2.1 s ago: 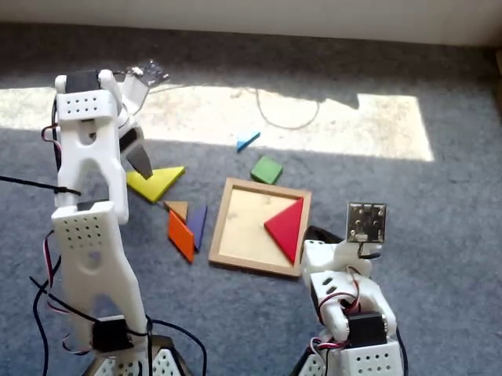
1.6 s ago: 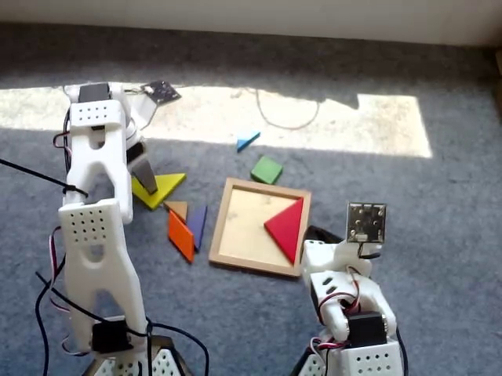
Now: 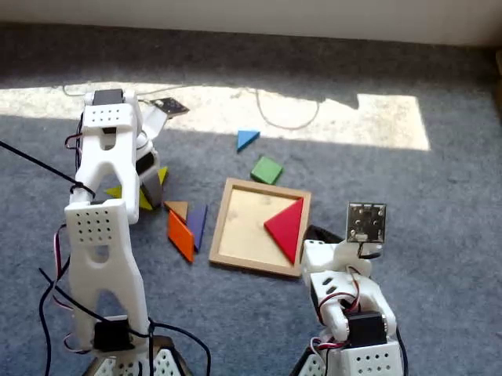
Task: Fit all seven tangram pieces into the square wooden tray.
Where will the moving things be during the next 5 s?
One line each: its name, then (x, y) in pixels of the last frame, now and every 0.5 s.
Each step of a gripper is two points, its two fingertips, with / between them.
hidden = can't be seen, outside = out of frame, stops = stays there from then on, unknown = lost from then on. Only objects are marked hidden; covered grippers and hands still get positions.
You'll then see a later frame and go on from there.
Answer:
large yellow triangle: (141, 189) (144, 183) (178, 172) (204, 185) (229, 198) (255, 211) (256, 211) (260, 210) (265, 208) stops
left gripper: (155, 208)/(138, 180) (149, 196)/(141, 175) (188, 186)/(180, 165) (210, 192)/(200, 173) (232, 197)/(220, 181) (254, 203)/(240, 189) (232, 198)/(222, 190) (241, 214)/(233, 206) (256, 205)/(243, 197) (267, 185)/(244, 175) (275, 182)/(248, 166)
right gripper: (307, 231)/(312, 226) (307, 231)/(312, 226) (307, 231)/(312, 226) (317, 230)/(322, 225) (326, 228)/(332, 224) (336, 227)/(342, 222) stops

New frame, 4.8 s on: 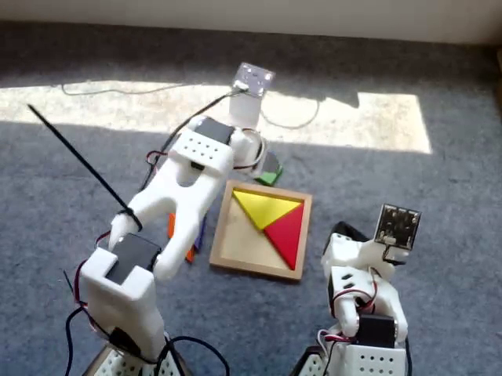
left gripper: (273, 172)/(245, 162) (273, 181)/(250, 166) (262, 194)/(246, 181) (222, 212)/(207, 203) (165, 227)/(149, 223) (118, 240)/(101, 240) (112, 243)/(99, 246) (112, 243)/(99, 246) (112, 244)/(99, 247) (117, 256)/(104, 259) (118, 259)/(105, 262)
right gripper: (336, 227)/(342, 222) (336, 227)/(342, 222) (336, 227)/(342, 222) (337, 224)/(343, 219) (338, 218)/(345, 214) (336, 217)/(347, 212) (307, 221)/(333, 212) (250, 188)/(276, 177) (239, 188)/(266, 176) (247, 203)/(272, 193) (246, 194)/(273, 185)

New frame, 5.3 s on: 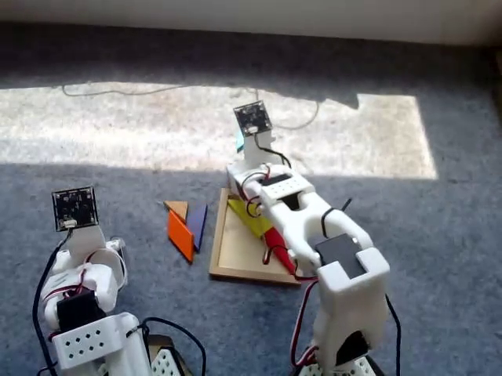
green square: hidden hidden (225, 232) (199, 308) (194, 323) stops
right gripper: (242, 179)/(272, 169) (248, 175)/(273, 168) (247, 196)/(264, 188) (230, 227)/(247, 215) (232, 197)/(258, 188) (227, 171)/(257, 163) (227, 160)/(257, 152) (233, 155)/(262, 149) (236, 153)/(262, 145) (235, 151)/(259, 142) (234, 150)/(255, 141)

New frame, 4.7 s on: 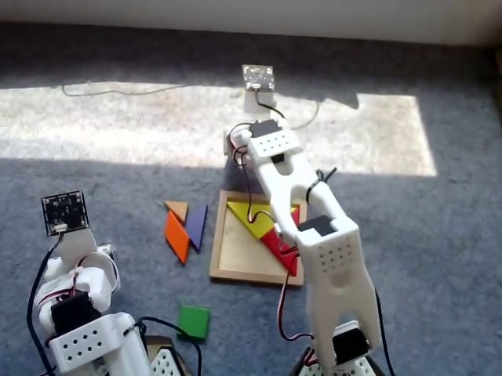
small blue triangle: hidden hidden (232, 142) (221, 146) hidden hidden (195, 208) (195, 208) (195, 208) hidden hidden
right gripper: (235, 150)/(258, 141) (233, 150)/(253, 141) (231, 150)/(248, 141) (208, 170)/(223, 161) (193, 205)/(207, 194) (195, 215)/(212, 203) (202, 197)/(228, 185) (214, 182)/(243, 174) (208, 192)/(233, 184) (191, 198)/(209, 190) (174, 205)/(186, 197)

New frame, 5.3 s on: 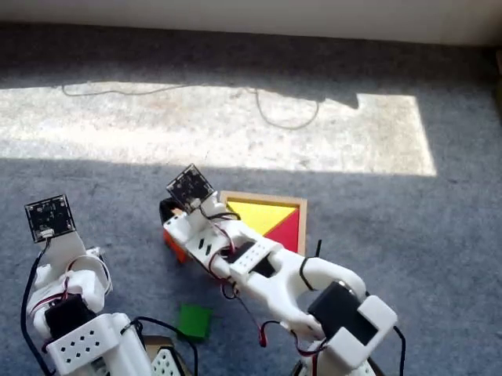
small blue triangle: hidden hidden hidden (195, 208) (216, 214) (238, 219) (259, 225) (266, 252) (267, 264) hidden hidden
right gripper: (163, 208)/(172, 201) (173, 212)/(183, 203) (182, 216)/(195, 206) (192, 220)/(206, 208) (214, 225)/(228, 213) (235, 229)/(249, 217) (256, 233)/(271, 221) (264, 260)/(278, 248) (266, 271)/(280, 258) (261, 268)/(280, 256) (258, 263)/(277, 254)

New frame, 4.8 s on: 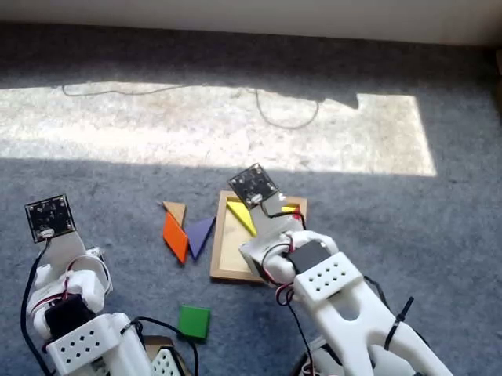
green square: (194, 323) (194, 323) (194, 323) (194, 323) (194, 323) (194, 323) (191, 323) (189, 321) (183, 320) stops
left gripper: (100, 268)/(88, 272) (100, 268)/(88, 272) (100, 267)/(87, 271) (103, 274)/(88, 274) (133, 292)/(113, 284) (194, 308)/(167, 291) (209, 325)/(179, 307) (204, 321)/(175, 303) (185, 292)/(158, 280) (183, 305)/(155, 289) (189, 322)/(162, 304)
right gripper: (259, 266)/(280, 254) (256, 260)/(271, 254) (275, 273)/(294, 262) (277, 264)/(300, 255) (293, 255)/(318, 250) (318, 237)/(344, 239) (325, 238)/(351, 240) stops

